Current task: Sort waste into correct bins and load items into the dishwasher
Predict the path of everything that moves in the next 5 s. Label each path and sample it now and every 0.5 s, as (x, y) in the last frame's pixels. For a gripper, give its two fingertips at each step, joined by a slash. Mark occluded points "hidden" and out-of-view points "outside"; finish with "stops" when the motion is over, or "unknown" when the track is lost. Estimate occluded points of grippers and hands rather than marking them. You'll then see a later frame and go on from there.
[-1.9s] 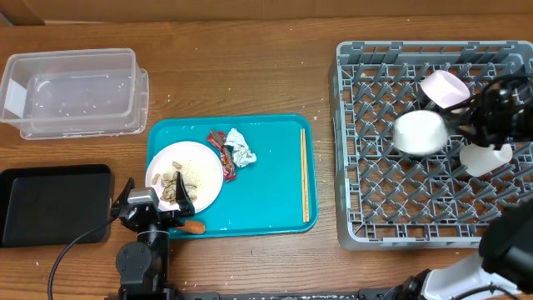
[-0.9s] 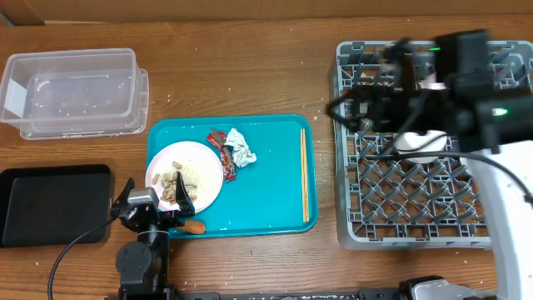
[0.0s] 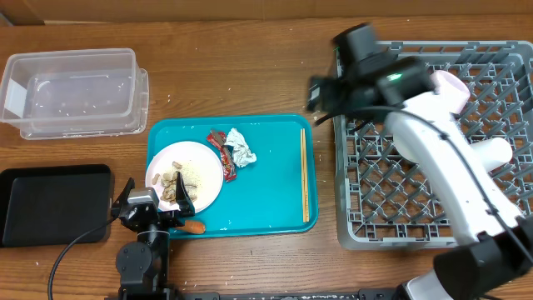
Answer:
red wrapper: (222, 154) (222, 154) (222, 154) (222, 154) (222, 154) (222, 154) (222, 154) (223, 155) (223, 155) (216, 147) (203, 132)
robot's left gripper: (134, 179)/(178, 173) (134, 179)/(178, 173) (188, 174)/(216, 184) (181, 178)/(217, 189) (182, 132)/(219, 132) (201, 153)/(247, 150) (213, 158)/(248, 155) (216, 159)/(239, 157) (219, 162)/(237, 160) (226, 167)/(226, 167) (225, 144)/(225, 144)
robot's right gripper: (313, 98)/(356, 107) (424, 75)/(465, 101) (431, 76)/(472, 102) stops

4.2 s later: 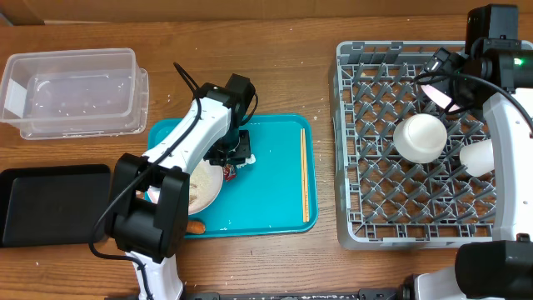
red wrapper: (223, 156) (211, 141) (198, 126) (130, 88) (113, 91) (111, 94) stops
robot's left gripper: (222, 163)/(234, 162) (226, 162)/(226, 162) (209, 131)/(209, 131) (131, 92)/(131, 92) (70, 105)/(92, 77) (143, 100)/(164, 76) (218, 128)/(257, 121) (219, 144)/(254, 138) (222, 145)/(254, 140) (225, 148)/(256, 143) (240, 148)/(242, 147)

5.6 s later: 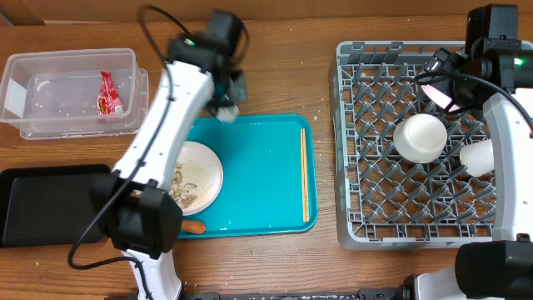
crumpled white napkin: (226, 105) (182, 106) (139, 107) (106, 107) stops
robot's left gripper: (221, 97)/(221, 97) (98, 59)/(103, 55) (67, 89)/(101, 58) (159, 107)/(194, 85) (222, 128)/(266, 126) (220, 158)/(257, 158) (206, 167)/(237, 162) (215, 178)/(242, 172) (224, 178)/(232, 176) (225, 178)/(225, 178) (219, 160)/(219, 160)

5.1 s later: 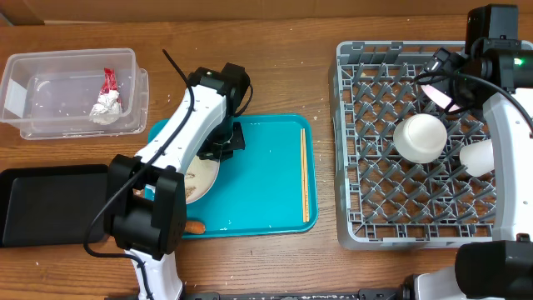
pale pink plate: (181, 168) (170, 162) (149, 155) (115, 157) (86, 164) (65, 173) (67, 172) (68, 171) (63, 168) (53, 165) (41, 169)
robot's left gripper: (219, 160)/(219, 160) (209, 157)/(209, 157) (199, 151)/(199, 151) (156, 147)/(156, 147) (120, 136)/(120, 136) (83, 141)/(83, 141) (86, 137)/(86, 137) (71, 140)/(71, 140) (58, 143)/(58, 143) (37, 143)/(37, 143) (20, 148)/(20, 148)

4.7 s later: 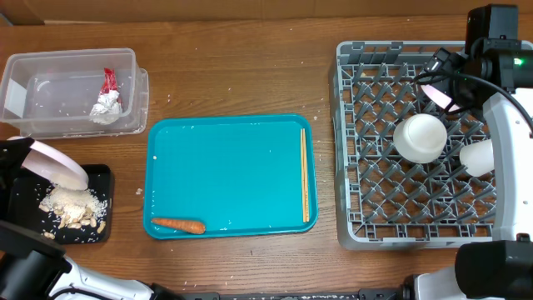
pale pink plate: (48, 163) (39, 171) (39, 171) (37, 166) (40, 165) (47, 158) (76, 143) (154, 138) (217, 149) (238, 161) (240, 165)
robot's left gripper: (31, 141)/(31, 141) (15, 152)/(14, 152) (15, 150)/(15, 150) (11, 147)/(11, 147) (13, 145)/(13, 145) (16, 142)/(16, 142) (65, 123)/(65, 123) (186, 117)/(186, 117) (263, 140)/(263, 140) (271, 157)/(277, 156) (253, 160)/(259, 159)

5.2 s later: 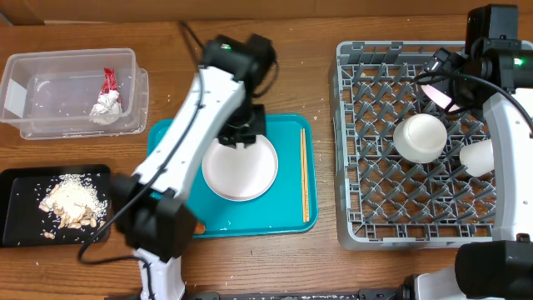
orange carrot: (179, 225) (179, 225) (179, 225) (179, 225) (179, 225) (180, 225) (182, 222) (185, 215) (192, 208) (193, 208) (198, 205)
robot's left gripper: (237, 147)/(244, 146) (170, 140)/(210, 128) (174, 183)/(217, 163) (167, 211)/(194, 177) (172, 227)/(193, 191) (171, 224)/(189, 188) (174, 228)/(190, 192) (176, 213)/(187, 184) (181, 213)/(187, 199) (185, 208)/(189, 199) (191, 202)/(193, 199)

